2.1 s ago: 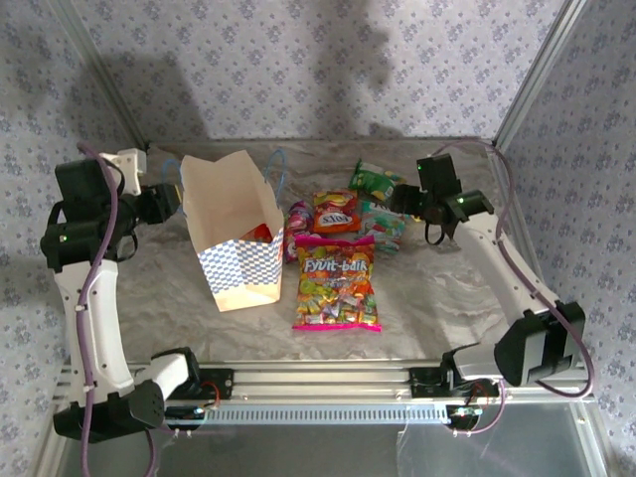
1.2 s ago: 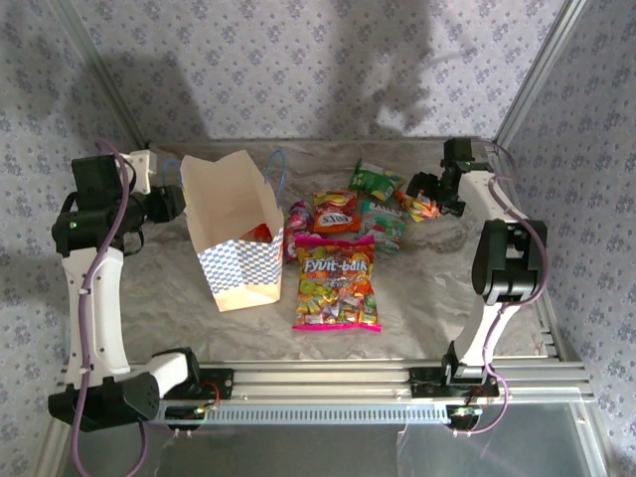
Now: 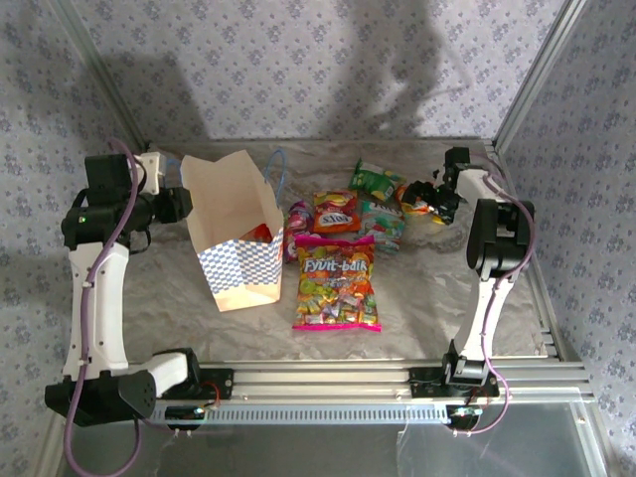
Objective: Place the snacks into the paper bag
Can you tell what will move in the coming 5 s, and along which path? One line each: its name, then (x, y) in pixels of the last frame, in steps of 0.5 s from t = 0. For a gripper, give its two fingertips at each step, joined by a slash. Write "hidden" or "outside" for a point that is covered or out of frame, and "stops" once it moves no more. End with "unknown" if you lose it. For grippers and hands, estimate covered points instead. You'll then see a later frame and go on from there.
orange snack pouch: (417, 201) (416, 197) (415, 196) (413, 189) (404, 172) (389, 153) (363, 119) (308, 122) (250, 131) (221, 141) (211, 160)
robot's left gripper: (169, 201)/(187, 199) (168, 202)/(187, 199) (168, 202)/(186, 199) (166, 202)/(185, 199) (166, 202)/(185, 199) (165, 202)/(184, 199) (166, 201)/(184, 198) (164, 198)/(183, 194) (163, 197)/(182, 193) (159, 197)/(176, 192) (157, 197)/(174, 192)
robot's right gripper: (406, 204)/(431, 218) (411, 207)/(422, 213) (414, 209)/(421, 213) (415, 204)/(422, 207) (411, 189)/(419, 190) (397, 179)/(406, 178) (372, 147)/(381, 144) (326, 142)/(334, 136) (268, 154)/(274, 145) (239, 159)/(243, 150) (229, 175)/(233, 166)

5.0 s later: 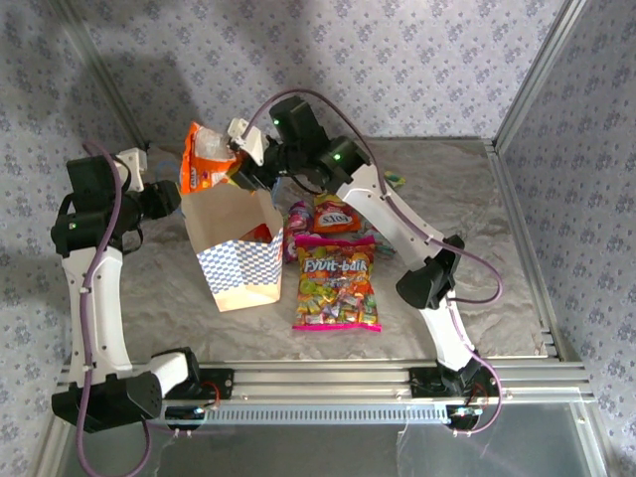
orange snack pouch: (211, 160) (212, 161) (214, 162) (216, 163) (214, 170) (212, 178) (230, 219) (233, 226) stops
robot's right gripper: (229, 176)/(233, 166) (230, 174)/(234, 165) (230, 181)/(234, 171) (237, 175)/(241, 166) (235, 184)/(238, 174) (236, 188)/(239, 179) (230, 196)/(240, 169) (228, 193)/(242, 165) (234, 199)/(249, 166) (247, 206)/(262, 174) (259, 207)/(276, 173)

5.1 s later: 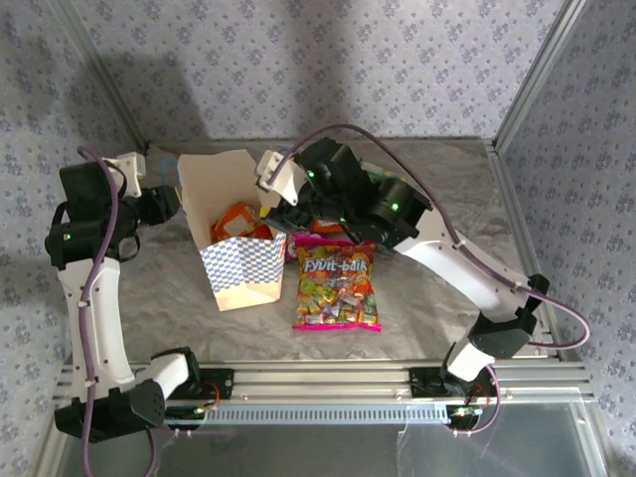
robot's right gripper: (265, 208)/(282, 174) (307, 211)/(330, 179) (354, 205)/(384, 182) (357, 200)/(386, 183) (367, 195)/(394, 189) (385, 199)/(410, 204) (386, 210)/(409, 221) (383, 218)/(405, 230) (384, 220)/(405, 232) (376, 219)/(395, 229) (384, 221)/(390, 224)

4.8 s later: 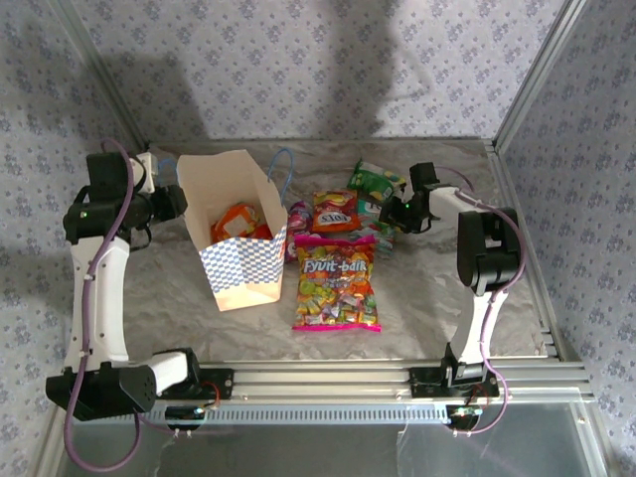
teal Fox's candy bag: (377, 226) (383, 225) (391, 221) (393, 208) (383, 193) (345, 168) (290, 150) (252, 148) (232, 147) (225, 158) (217, 169)
robot's left gripper: (162, 204)/(180, 199) (161, 205)/(179, 200) (159, 205)/(177, 200) (159, 204)/(177, 200) (163, 201)/(182, 197) (163, 196)/(181, 192) (164, 190)/(182, 186) (163, 186)/(179, 182) (159, 185)/(170, 181) (159, 185)/(164, 183) (162, 190)/(166, 189)
robot's right gripper: (381, 222)/(390, 226) (392, 220)/(394, 221) (402, 215)/(404, 216) (403, 204)/(405, 204) (401, 189)/(403, 189) (362, 160)/(364, 161) (301, 141)/(303, 142) (269, 147)/(271, 147) (247, 142)/(249, 143) (243, 155)/(245, 156) (238, 168)/(239, 169)

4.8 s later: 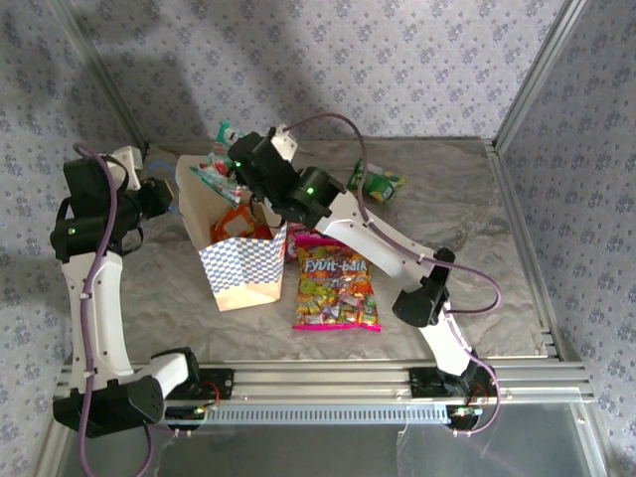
teal Fox's candy bag: (222, 165) (211, 176) (212, 179) (218, 214) (223, 236) stops
robot's left gripper: (163, 191)/(166, 189) (164, 191)/(167, 189) (164, 191)/(168, 190) (165, 191)/(168, 190) (164, 192)/(168, 190) (164, 195)/(167, 194) (159, 199)/(163, 198) (157, 199)/(161, 197) (155, 201)/(159, 199) stops
robot's right gripper: (242, 163)/(244, 164) (231, 174)/(233, 175) (231, 177)/(233, 178) (224, 173)/(238, 185) (216, 180)/(235, 188) (203, 179)/(234, 178) (268, 179)/(302, 176) (336, 170)/(368, 175) (381, 173)/(412, 188) (381, 196)/(407, 214) (375, 193)/(397, 213)

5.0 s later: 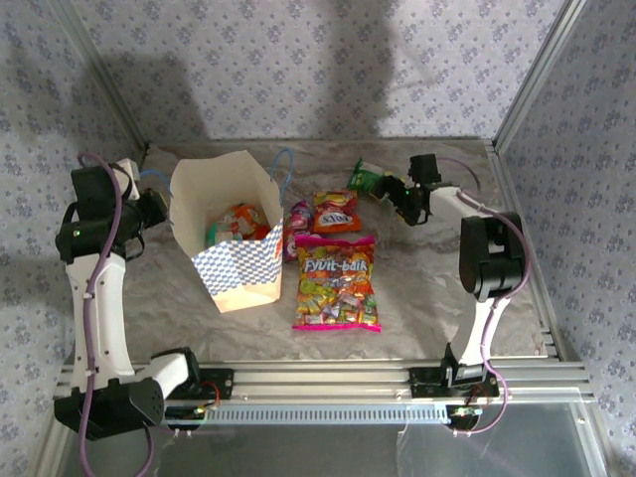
green snack pouch: (375, 181) (375, 181) (374, 181) (371, 180) (374, 187) (379, 193) (380, 183) (382, 167) (372, 141) (346, 129) (296, 136)
robot's right gripper: (375, 194)/(397, 213) (371, 187)/(392, 205) (369, 181)/(389, 199) (373, 185)/(383, 195) (378, 190)/(380, 192) (387, 201)/(388, 202) (390, 191)/(391, 191) (394, 177)/(395, 177) (384, 157)/(385, 157) (359, 146)/(360, 146) (321, 141)/(322, 141)

